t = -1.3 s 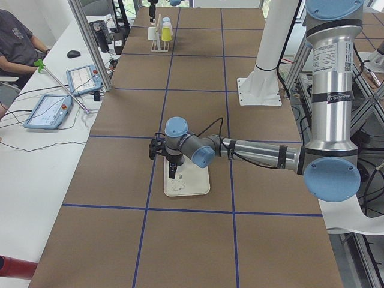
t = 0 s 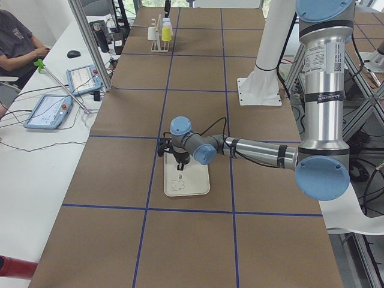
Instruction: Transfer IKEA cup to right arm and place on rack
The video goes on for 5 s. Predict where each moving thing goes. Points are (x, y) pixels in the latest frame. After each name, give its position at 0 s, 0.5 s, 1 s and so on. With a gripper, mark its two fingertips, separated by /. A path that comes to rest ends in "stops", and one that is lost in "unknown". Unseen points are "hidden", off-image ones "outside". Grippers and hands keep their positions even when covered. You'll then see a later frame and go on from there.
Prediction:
grey cup: (184, 158) (177, 141) (171, 124) (164, 106) (172, 84) (181, 61) (189, 40) (192, 37) (194, 34) stops
robot's left gripper: (182, 169)/(182, 166) (180, 167)/(180, 166) (175, 146)/(175, 145) (169, 110)/(169, 110) (173, 77)/(173, 76) (189, 55)/(188, 55) (194, 47)/(194, 47) (197, 41)/(197, 40) (200, 40)/(199, 39) (200, 39)/(200, 38) (202, 41)/(197, 37)
robot's right gripper: (167, 20)/(169, 17) (168, 20)/(169, 18) (169, 23)/(170, 20) (173, 24)/(176, 24) (175, 25)/(179, 29) (183, 27)/(185, 36) (191, 22)/(193, 36) (194, 24)/(195, 39) (194, 24)/(195, 39) (195, 25)/(196, 39) (195, 27)/(196, 38)

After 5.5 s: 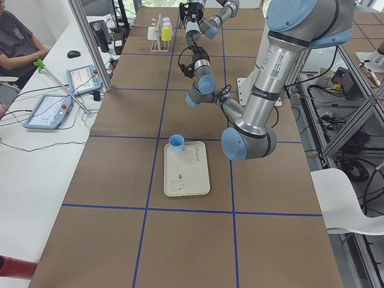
grey cup: (193, 31) (178, 26) (164, 20) (150, 15) (149, 15) (148, 15) (148, 15) (150, 16) (151, 17) (152, 20) (152, 23)
robot's left gripper: (200, 48)/(190, 37) (179, 71)/(172, 56) (156, 97)/(151, 80) (145, 110)/(141, 92) (141, 113)/(138, 95) (143, 113)/(140, 95) (144, 112)/(141, 95) stops
robot's right gripper: (193, 24)/(194, 35) (177, 21)/(177, 30) (161, 22)/(161, 26) (152, 14)/(153, 14) (152, 10)/(153, 7) (152, 13)/(153, 10) (150, 15)/(151, 11) (151, 16)/(152, 13) (152, 17)/(154, 14) (153, 19)/(155, 16) (154, 22)/(155, 19)

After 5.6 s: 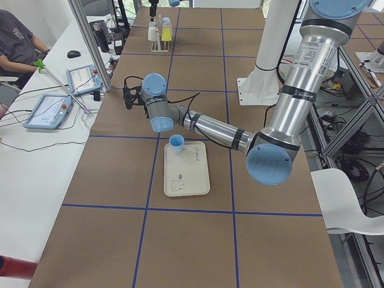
robot's left gripper: (147, 113)/(144, 95) (153, 122)/(150, 105) (156, 138)/(156, 122) (166, 145)/(167, 132) (174, 150)/(175, 137) (179, 153)/(180, 144) (183, 146)/(183, 146) (177, 128)/(177, 128) (176, 97)/(176, 96) (184, 68)/(184, 68) (192, 53)/(191, 52)
robot's right gripper: (154, 23)/(155, 18) (151, 22)/(153, 18) (150, 22)/(152, 17) (150, 21)/(152, 17) (150, 21)/(152, 17) (150, 19)/(152, 15) (150, 18)/(152, 14) (150, 16)/(152, 13) (160, 18)/(163, 17) (171, 27)/(174, 31) (189, 30)/(190, 41)

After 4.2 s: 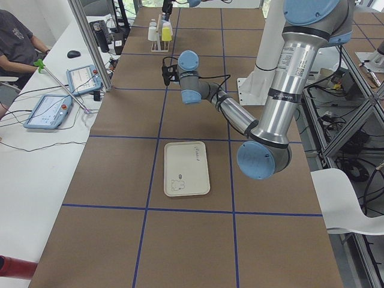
blue cup: hidden hidden hidden (195, 35) (197, 35) (199, 34) (201, 34) (199, 32) (194, 30) (174, 28) (164, 21)
robot's left gripper: (180, 84)/(180, 84) (185, 61)/(185, 60) (195, 48)/(195, 48) (198, 41)/(198, 40) (203, 38)/(202, 37) (205, 37)/(205, 37) (206, 37)/(205, 36) (208, 42)/(202, 35) (205, 52)/(195, 42) (191, 65)/(185, 53) (173, 86)/(171, 71)
robot's right gripper: (164, 22)/(167, 23) (178, 29)/(180, 36) (193, 28)/(194, 41) (198, 26)/(199, 41) (200, 25)/(201, 40) (201, 25)/(202, 40) (201, 28)/(201, 39) (201, 28)/(201, 39) (195, 24)/(195, 35) (175, 24)/(175, 32) (157, 21)/(156, 24)

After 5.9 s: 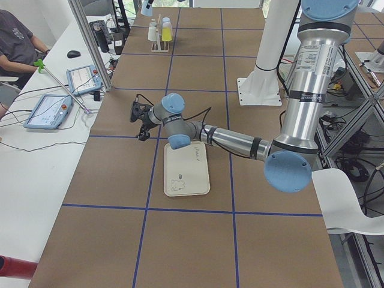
blue cup: (146, 8) (148, 10) (149, 12) (150, 14) (151, 18) (152, 22) stops
robot's left gripper: (137, 137)/(139, 120) (136, 146)/(139, 131) (138, 145)/(142, 130) (139, 144)/(142, 129) (139, 144)/(142, 129) (139, 143)/(142, 128) (140, 147)/(144, 131) (142, 164)/(150, 149) (152, 179)/(158, 161) (165, 191)/(169, 171) (168, 193)/(171, 174)
robot's right gripper: (148, 10)/(148, 7) (148, 10)/(148, 7) (149, 12)/(150, 9) (151, 15)/(151, 12) (153, 18)/(153, 15) (154, 20)/(154, 15) (152, 18)/(153, 13) (161, 10)/(162, 6) (174, 11)/(176, 6) (179, 10)/(181, 5) (182, 10)/(183, 5)

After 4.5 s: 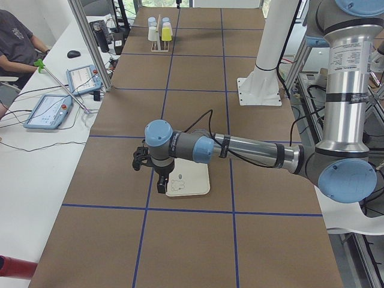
robot's left gripper: (164, 190)/(169, 171) (168, 193)/(171, 174) (169, 195)/(172, 175) (170, 193)/(172, 172) (168, 193)/(170, 172) (168, 194)/(170, 174) (168, 195)/(170, 174) (168, 197)/(170, 177) (168, 205)/(170, 184) stops
robot's right gripper: (179, 10)/(181, 5) (182, 10)/(183, 5) (184, 12)/(186, 7) (186, 12)/(187, 7) stops

